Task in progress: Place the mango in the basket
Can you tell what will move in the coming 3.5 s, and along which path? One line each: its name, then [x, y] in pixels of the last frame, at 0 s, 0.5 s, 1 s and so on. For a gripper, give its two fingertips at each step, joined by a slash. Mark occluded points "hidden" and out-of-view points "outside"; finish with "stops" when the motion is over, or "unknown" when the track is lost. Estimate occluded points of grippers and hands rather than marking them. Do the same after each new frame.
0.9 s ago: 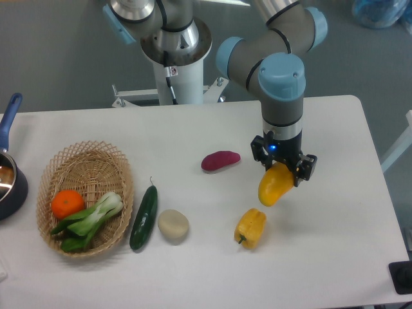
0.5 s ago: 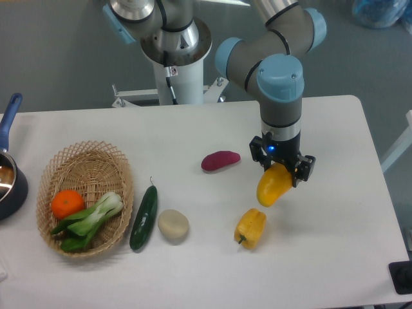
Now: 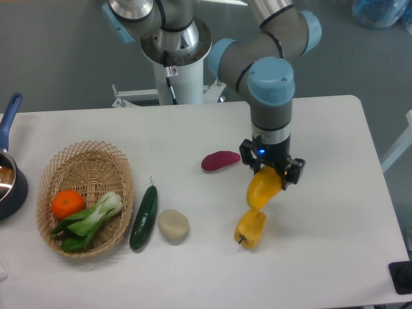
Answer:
yellow mango: [264, 187] [209, 198] [120, 185] [106, 179] [101, 180] stops
gripper: [286, 185]/[272, 179] [230, 197]/[217, 192] [136, 189]/[128, 181] [125, 186]/[115, 176] [113, 197]/[95, 176] [125, 193]/[103, 173] [197, 181]/[166, 169] [286, 171]/[253, 160]

